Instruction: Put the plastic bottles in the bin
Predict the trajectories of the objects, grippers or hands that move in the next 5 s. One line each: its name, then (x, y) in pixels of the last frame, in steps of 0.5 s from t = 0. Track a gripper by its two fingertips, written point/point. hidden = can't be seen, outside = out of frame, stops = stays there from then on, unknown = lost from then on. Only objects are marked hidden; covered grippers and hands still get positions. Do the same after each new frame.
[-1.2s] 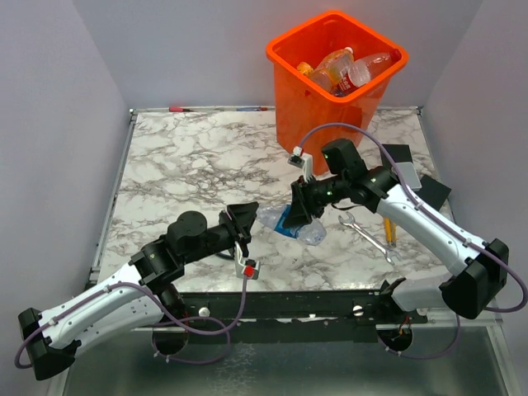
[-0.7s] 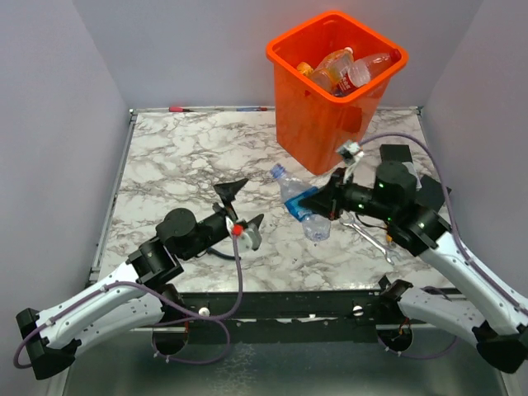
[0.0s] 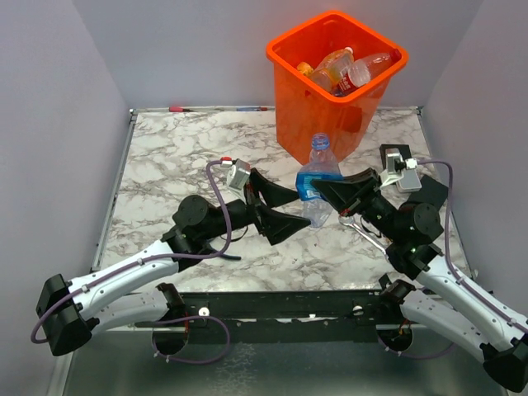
clear plastic bottle with blue label: (318, 181) (316, 177) (312, 174) (307, 177) (309, 181) (345, 102) (362, 29) (332, 41) (312, 67) (309, 73) (309, 73)
robot's left gripper: (301, 194)/(310, 218) (314, 205)/(320, 218) (308, 204)/(313, 213) (298, 206)/(305, 217) (291, 199)/(306, 223) (248, 184)/(271, 202) (230, 192)/(253, 205) (226, 196)/(250, 208) (223, 197)/(249, 207) (194, 192)/(225, 188) (185, 197)/(217, 190)
robot's right gripper: (313, 178)/(313, 178) (307, 176)/(307, 176) (312, 167)/(322, 155) (294, 145)/(315, 137) (299, 144)/(306, 142) (389, 38)/(402, 41) outside (342, 1)/(353, 3) (324, 11)/(355, 14) (389, 28)/(421, 34) (381, 138)/(409, 154)

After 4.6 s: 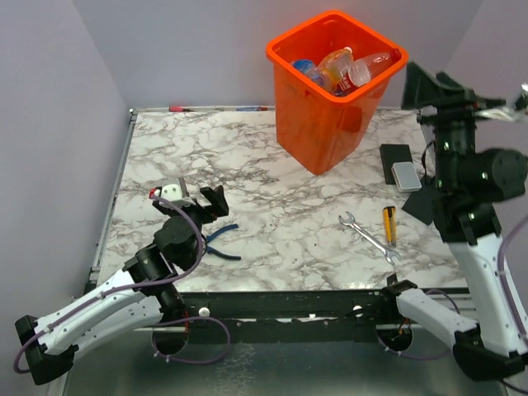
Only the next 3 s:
robot's left gripper: (189, 192)/(220, 186) (181, 199)/(212, 193) (162, 197)/(190, 188) (168, 189)/(196, 186) (164, 188)/(191, 184) stops
robot's right gripper: (409, 60)/(436, 69) (371, 163)/(400, 176) (375, 193)/(404, 204) (379, 185)/(407, 195) (374, 182)/(402, 189) stops

